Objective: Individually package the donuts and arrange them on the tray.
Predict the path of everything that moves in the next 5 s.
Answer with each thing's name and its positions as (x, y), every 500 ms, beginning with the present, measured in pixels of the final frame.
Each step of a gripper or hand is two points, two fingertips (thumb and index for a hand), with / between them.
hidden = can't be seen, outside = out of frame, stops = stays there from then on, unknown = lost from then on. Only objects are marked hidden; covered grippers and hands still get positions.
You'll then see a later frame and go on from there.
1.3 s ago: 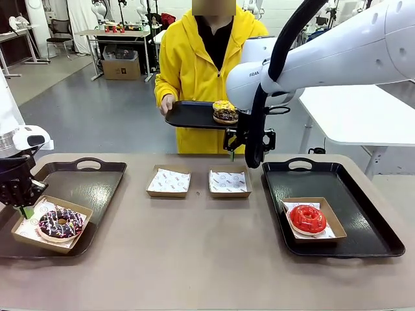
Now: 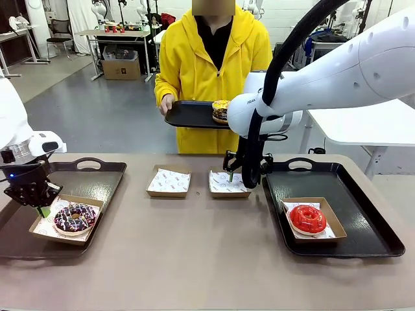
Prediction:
yellow frosted donut: (223, 107) (223, 107) (223, 107) (223, 107) (223, 107) (222, 107) (220, 105) (219, 104) (219, 116) (228, 139) (230, 143)
paper-lined cardboard box: (230, 182) (228, 182) (226, 181) (225, 178) (230, 160) (232, 142) stops
small black serving tray: (211, 115) (210, 115) (210, 115) (209, 115) (209, 115) (209, 116) (208, 118) (207, 120) (212, 122) (216, 122) (209, 120)
hand on the left: (171, 109)/(166, 116) (170, 109)/(166, 116) (170, 109)/(166, 116) (169, 110)/(165, 116) (169, 106)/(164, 115) (173, 101)/(166, 111) (198, 102)/(198, 107) (222, 104)/(229, 104) (226, 111)/(226, 119) (236, 125)/(235, 136) (195, 119)/(192, 128)
robot's left gripper: (52, 214)/(39, 214) (53, 215)/(38, 214) (61, 212)/(32, 209) (63, 205)/(34, 208) outside outside outside stops
robot's right gripper: (255, 184)/(233, 182) (249, 184)/(237, 183) (244, 184)/(242, 184) (245, 180)/(245, 180) (252, 154)/(252, 154) (256, 141)/(255, 141) stops

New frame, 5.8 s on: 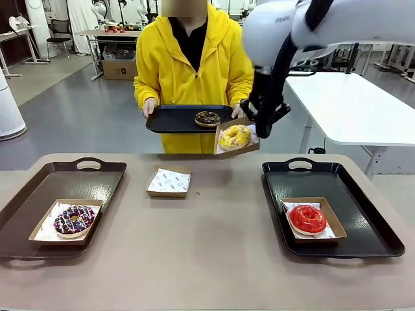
yellow frosted donut: (235, 137) (293, 134) (314, 146) (313, 152) (313, 152) (311, 156) (307, 164) (303, 167) (297, 171) (291, 173) (290, 173)
chocolate donut with sprinkles: (207, 119) (210, 119) (218, 118) (226, 117) stops
paper-lined cardboard box: (237, 137) (299, 133) (321, 144) (319, 151) (319, 150) (317, 155) (313, 162) (309, 165) (302, 169) (296, 171) (296, 173)
small black serving tray: (193, 119) (195, 119) (204, 117) (212, 115) stops
hand on the left: (150, 113)/(147, 119) (152, 113)/(149, 119) (160, 111)/(158, 117) (169, 109)/(166, 115) stops
hand on the right: (233, 117)/(238, 121) (235, 117)/(241, 122) (243, 117)/(248, 121) (250, 116)/(256, 120) stops
robot's left gripper: outside (43, 149)/(31, 167) (109, 164)/(88, 172) (134, 174)/(110, 172) (137, 174)/(113, 171) (137, 174)/(113, 171) (143, 166)/(119, 162) (150, 164)/(126, 159) (156, 163)/(130, 161) (158, 168)/(132, 168) (160, 176)/(135, 176)
robot's right gripper: (263, 132)/(263, 132) (331, 127)/(331, 127) (343, 149)/(343, 149) (344, 147)/(343, 147) (344, 147)/(343, 147) (344, 148)/(343, 148) (336, 161)/(335, 161) (332, 166)/(332, 166) (323, 169)/(323, 169) (316, 170)/(316, 170) (315, 175)/(314, 175)

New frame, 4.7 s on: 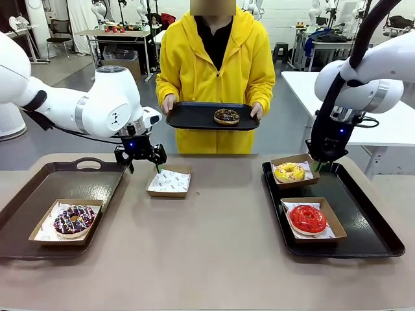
chocolate donut with sprinkles: (226, 117) (226, 116) (225, 116) (225, 116) (225, 116) (225, 116) (223, 116) (222, 116) (221, 111) (199, 126) (189, 133)
paper-lined cardboard box: (169, 181) (169, 181) (169, 181) (169, 181) (169, 178) (171, 170) (177, 143) (185, 132) stops
hand on the left: (171, 109)/(167, 115) (170, 109)/(166, 115) (170, 109)/(166, 115) (169, 109)/(166, 115) (169, 109)/(166, 115) (169, 109)/(165, 114) (176, 107)/(175, 111) (217, 110)/(227, 109) (220, 110)/(233, 110) (210, 123)/(207, 131) (193, 99)/(185, 111)
robot's left gripper: (159, 172)/(134, 173) (159, 176)/(136, 177) (151, 180)/(148, 180) (153, 183)/(146, 183) (150, 183)/(150, 183) (152, 168)/(152, 168) (158, 140)/(158, 140) (166, 130)/(165, 130) stops
robot's right gripper: (315, 172)/(315, 172) (315, 175)/(315, 175) (324, 178)/(312, 176) (330, 179)/(311, 177) (335, 178)/(308, 175) (350, 163)/(322, 155) outside/(403, 129) outside outside outside outside

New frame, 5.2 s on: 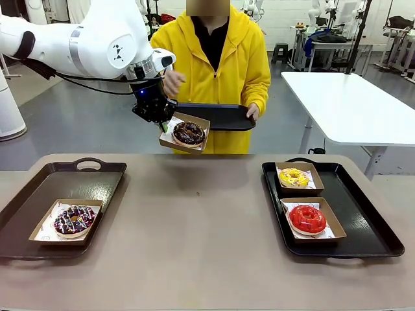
chocolate donut with sprinkles: (189, 134) (189, 134) (134, 154) (95, 169) (89, 172) (90, 172) (92, 176) (95, 182) stops
paper-lined cardboard box: (185, 133) (185, 133) (129, 151) (90, 167) (85, 170) (85, 170) (88, 175) (91, 180) stops
small black serving tray: (209, 117) (199, 119) (192, 119) (189, 120) (201, 119) (233, 110) (259, 102) (283, 94) (307, 96) (333, 101) (348, 112)
hand on the left: (185, 80)/(177, 93) outside (147, 114)/(142, 119) (147, 115)/(143, 120) (156, 115)/(153, 121) (193, 109)/(191, 117) (235, 106)/(236, 112) (276, 102)/(280, 107) (306, 105)/(312, 109) (334, 108)/(341, 114) (355, 122)/(362, 129)
hand on the right: (247, 117)/(253, 121) (237, 119)/(244, 123) (232, 119)/(238, 124) (230, 116)/(236, 121) (240, 111)/(245, 118) (263, 99)/(268, 103) (270, 90)/(275, 92) (272, 81)/(278, 82) (290, 84)/(295, 83) (310, 91)/(317, 87) (326, 101)/(333, 95)
robot's left gripper: (165, 130)/(165, 130) (165, 130)/(165, 130) (116, 145)/(116, 145) (66, 164)/(65, 164) (64, 165)/(64, 165) (64, 165)/(64, 165) (73, 173)/(73, 173) (85, 171)/(65, 170) (88, 170)/(62, 169) (91, 168)/(65, 169) (38, 157)/(19, 172)

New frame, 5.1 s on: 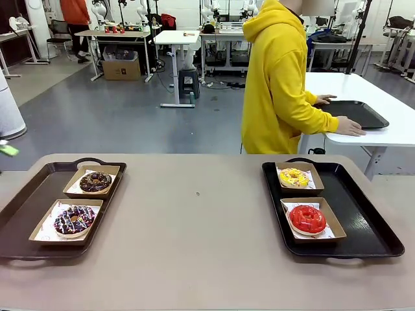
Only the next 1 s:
robot's left gripper: (19, 157)/(4, 175) outside outside

